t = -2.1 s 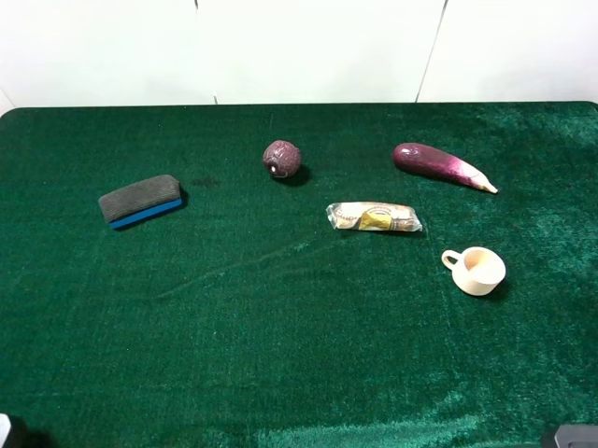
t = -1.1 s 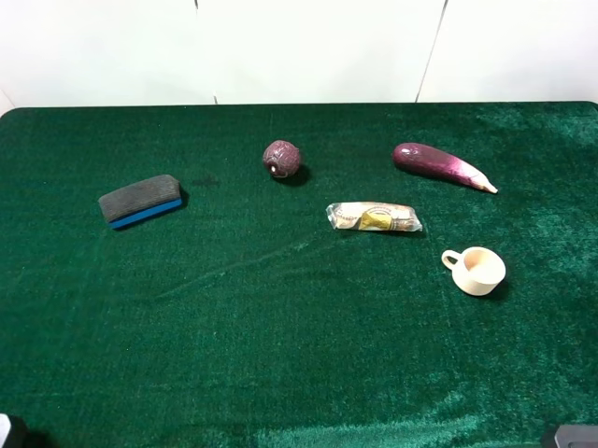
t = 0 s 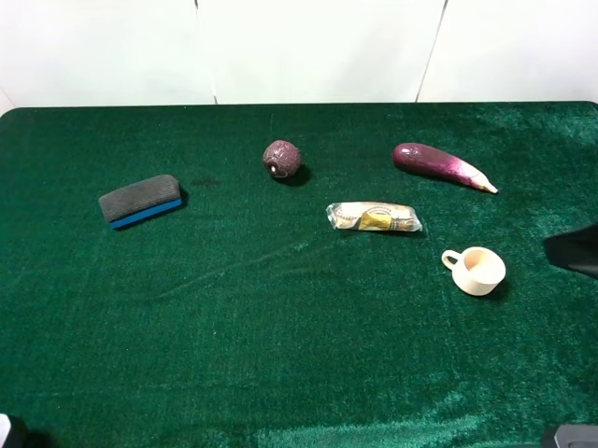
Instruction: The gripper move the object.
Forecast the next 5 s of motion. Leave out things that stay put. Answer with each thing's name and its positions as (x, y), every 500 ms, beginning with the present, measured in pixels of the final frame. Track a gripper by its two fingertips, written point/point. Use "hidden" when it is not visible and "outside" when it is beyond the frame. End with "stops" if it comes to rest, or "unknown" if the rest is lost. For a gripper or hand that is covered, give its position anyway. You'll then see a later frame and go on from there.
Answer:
black robot gripper: (546, 246)/(596, 229) (486, 239)/(543, 210) (450, 243)/(510, 209) (445, 260)/(507, 224) (442, 282)/(504, 245) (437, 292)/(500, 254) (435, 295)/(498, 257) (434, 298)/(496, 259) (439, 297)/(494, 261) (462, 292)/(488, 265) (463, 288)/(487, 262)

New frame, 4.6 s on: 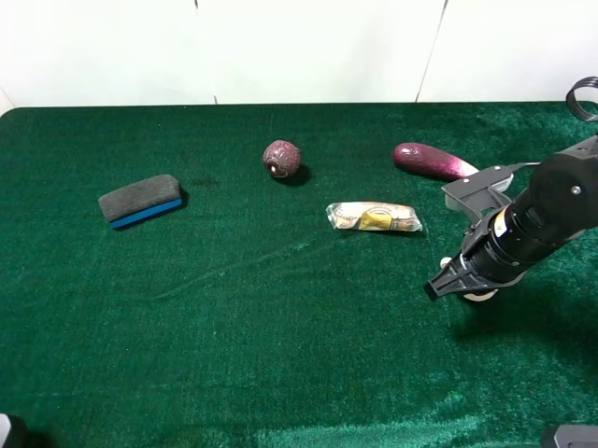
small cream cup: (475, 277) (474, 271) (445, 234) (395, 215) (314, 221) (242, 226) (219, 224) (206, 223) (204, 227) (202, 231) (201, 234)
black robot gripper: (463, 292)/(486, 266) (462, 285)/(486, 259) (432, 248)/(455, 221) (383, 230)/(405, 201) (305, 237)/(321, 206) (236, 243)/(246, 210) (216, 241)/(223, 208) (203, 240)/(209, 207) (202, 244)/(207, 211) (200, 248)/(206, 215) (199, 251)/(205, 218)

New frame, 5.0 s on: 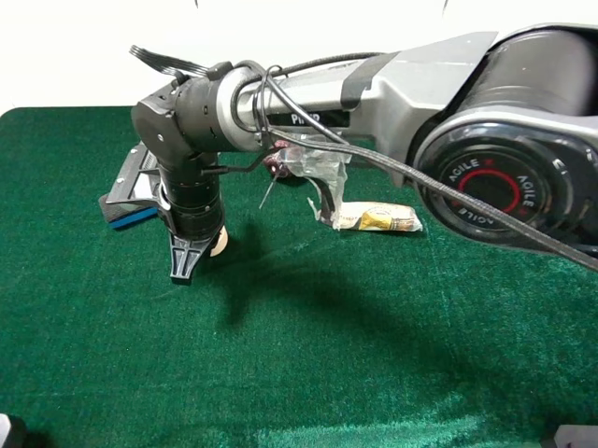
black robot gripper: (199, 251)/(205, 218) (199, 258)/(206, 212) (193, 255)/(202, 198) (202, 244)/(213, 181) (251, 238)/(266, 174) (350, 287)/(383, 211) (451, 319)/(505, 235) (535, 293)/(583, 241) outside outside outside

